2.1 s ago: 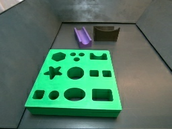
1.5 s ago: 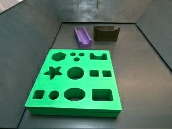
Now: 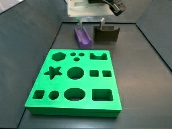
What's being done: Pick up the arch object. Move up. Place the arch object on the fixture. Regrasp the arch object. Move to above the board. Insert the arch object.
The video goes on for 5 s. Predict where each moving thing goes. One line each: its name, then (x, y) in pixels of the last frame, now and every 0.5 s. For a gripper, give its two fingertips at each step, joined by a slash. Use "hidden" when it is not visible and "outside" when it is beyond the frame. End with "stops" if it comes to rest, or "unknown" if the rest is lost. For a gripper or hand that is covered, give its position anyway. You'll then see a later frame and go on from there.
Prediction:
purple arch block: (83, 37) (83, 37) (83, 37) (81, 38) (81, 38) (82, 37) (82, 35) (83, 28) (83, 18) (83, 7) (86, 2)
gripper: (100, 30)/(84, 31) (96, 33)/(80, 35) (90, 41)/(74, 43) (90, 43)/(74, 45) (86, 44)/(79, 45) (87, 43)/(80, 44) (88, 43)/(81, 44) (88, 34)/(81, 35) (89, 24)/(81, 25) (89, 13)/(80, 14) (91, 8)/(82, 8)

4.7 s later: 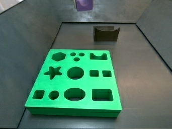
purple arch block: (84, 2) (88, 1) (95, 1) (102, 2) (109, 2) (109, 5) (109, 7) (108, 9) (108, 17) (107, 27) (108, 27)
gripper: (89, 7)/(80, 8) (94, 8)/(85, 8) (100, 8)/(92, 8) (106, 8)/(98, 8) (115, 6)/(106, 7) (115, 5)/(106, 6) (116, 5)/(107, 5) (115, 5)/(106, 5) (113, 20)/(105, 20) (113, 27)/(105, 27) (117, 27)/(101, 27)

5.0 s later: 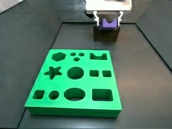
gripper: (117, 27)/(101, 27) (121, 16)/(102, 16) (124, 2)/(103, 3) outside outside outside outside outside outside outside (122, 6)/(103, 5)

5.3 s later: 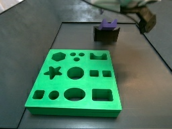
purple arch block: (108, 27) (107, 26) (107, 24) (108, 11) (108, 1) hidden hidden (89, 1) (85, 2) (87, 7) (96, 15)
gripper: (120, 14)/(102, 15) (118, 26)/(101, 26) (114, 21)/(106, 22) (116, 6)/(107, 7) outside outside outside outside outside outside outside

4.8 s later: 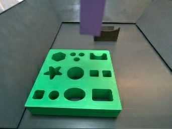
purple arch block: (93, 13) (102, 19) (110, 26) (106, 32) (102, 34) (99, 35) (102, 34) (102, 34) (102, 34) (101, 34) (100, 37)
gripper: outside (111, 7)/(97, 6) (118, 18)/(105, 17) (114, 25)/(101, 24) (110, 30)/(97, 29) (106, 28)/(94, 28) (110, 28)/(97, 28) (110, 28)/(97, 27) (110, 28)/(97, 28) (108, 28)/(95, 28) (107, 30)/(95, 30)

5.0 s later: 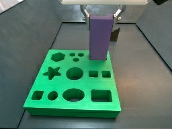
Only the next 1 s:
purple arch block: (100, 37) (100, 43) (101, 43)
green shape board: (74, 82) (76, 79) (79, 75)
gripper: (107, 30)/(95, 30) (105, 39)/(94, 39) (107, 38)/(96, 38)

